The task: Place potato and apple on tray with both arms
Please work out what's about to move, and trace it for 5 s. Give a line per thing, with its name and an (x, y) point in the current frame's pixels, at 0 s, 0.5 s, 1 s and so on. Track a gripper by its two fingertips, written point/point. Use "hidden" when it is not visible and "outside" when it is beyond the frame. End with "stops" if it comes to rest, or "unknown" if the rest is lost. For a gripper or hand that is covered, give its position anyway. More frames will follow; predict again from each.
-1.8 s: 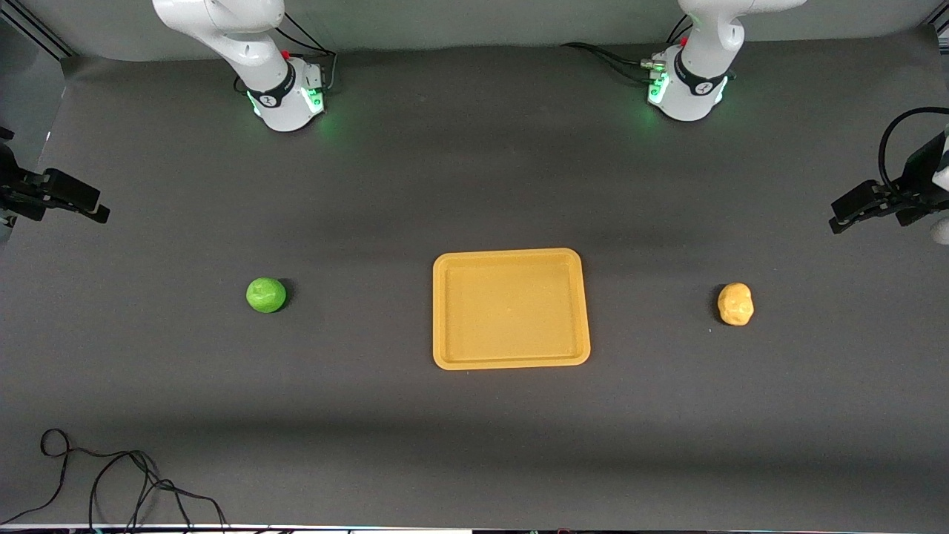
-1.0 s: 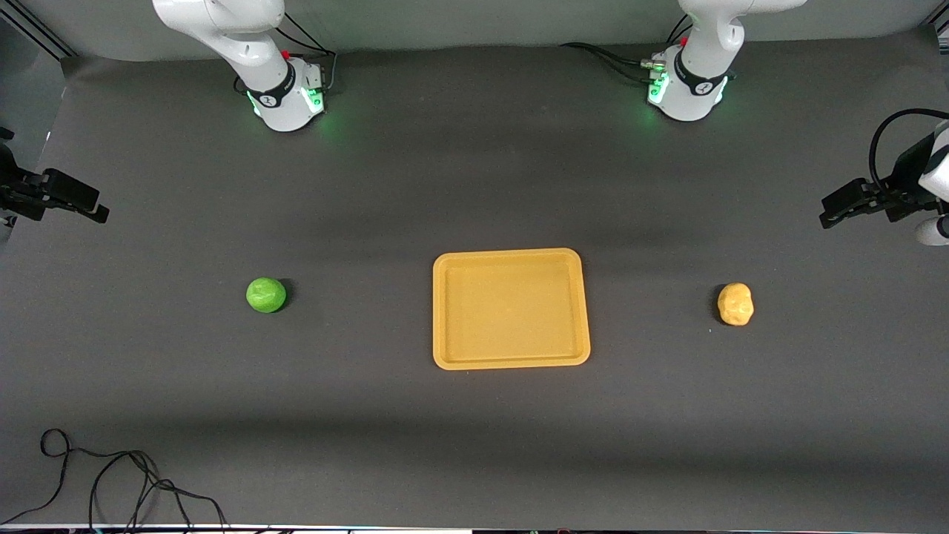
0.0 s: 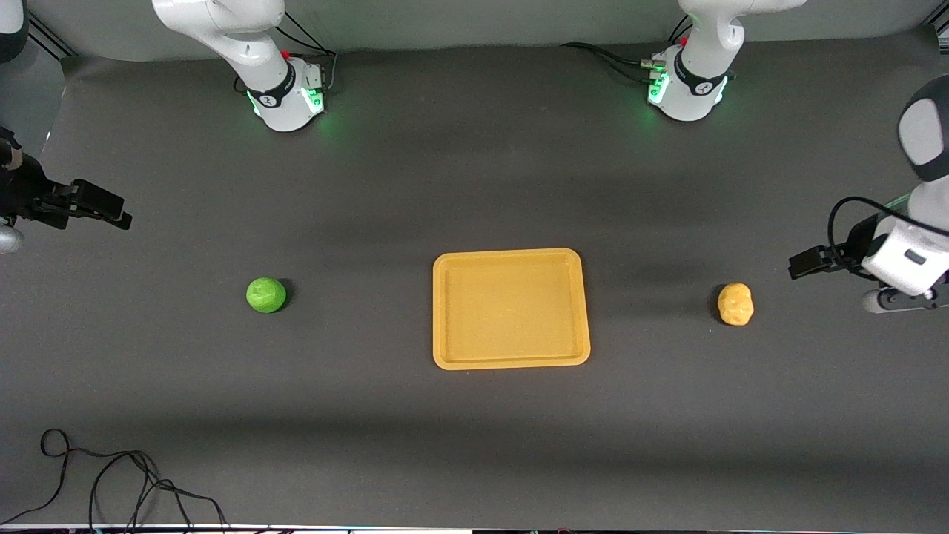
yellow potato: (735, 304) (735, 304) (735, 304) (735, 304) (735, 307) (662, 275) (619, 280) (580, 287) (563, 292) stops
robot's left gripper: (793, 274)/(846, 268) (760, 292)/(807, 287) (728, 306)/(769, 301) (714, 311)/(751, 307) (718, 313)/(745, 310) (649, 281)/(680, 275) (560, 276)/(589, 268) (550, 296)/(576, 289) (544, 297)/(581, 288) (566, 315)/(606, 301) (685, 322)/(735, 313)
robot's right gripper: (69, 223)/(127, 224) (65, 222)/(123, 223) (63, 221)/(121, 223) (60, 221)/(118, 223) (60, 221)/(118, 222) (60, 221)/(119, 222) (60, 220)/(118, 222) (63, 222)/(120, 224) (82, 237)/(137, 239) (133, 271)/(181, 273) (186, 288)/(229, 288)

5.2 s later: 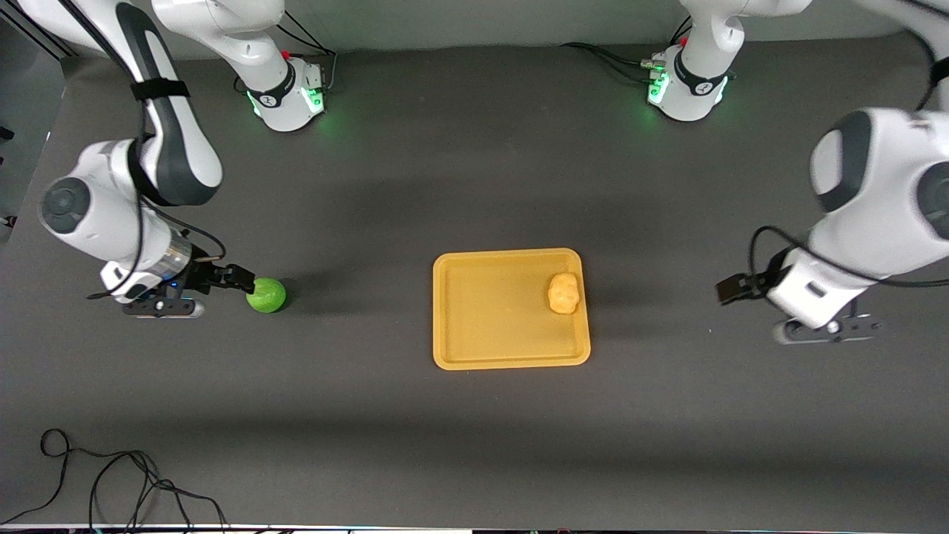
green apple: (265, 295) (265, 295) (265, 295) (265, 296) (261, 302) (298, 307) (408, 310) (478, 312) (493, 311) (501, 310) (501, 310)
robot's left gripper: (723, 301)/(776, 297) (798, 254)/(856, 252) (809, 249)/(868, 246) (805, 245)/(865, 243) (805, 243)/(865, 242) (815, 245)/(877, 242) stops
robot's right gripper: (208, 290)/(249, 290) (243, 285)/(280, 285) (243, 285)/(280, 283) (249, 290)/(285, 288) (246, 299)/(276, 297) (275, 303)/(307, 302) (397, 300)/(431, 305) (486, 302)/(518, 306) stops

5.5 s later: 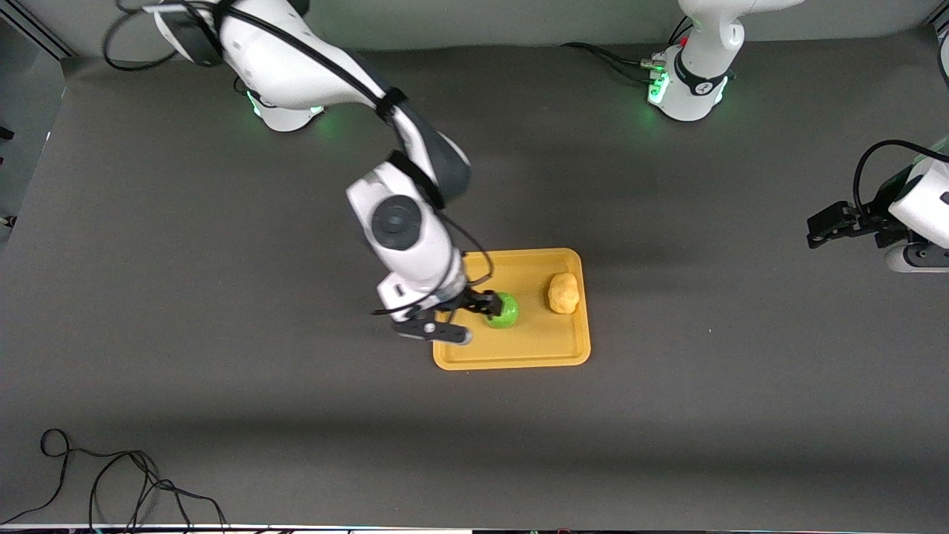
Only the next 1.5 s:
robot's right gripper: (443, 309)/(487, 316) (288, 307)/(333, 312) (144, 263)/(192, 266) (55, 222)/(108, 225)

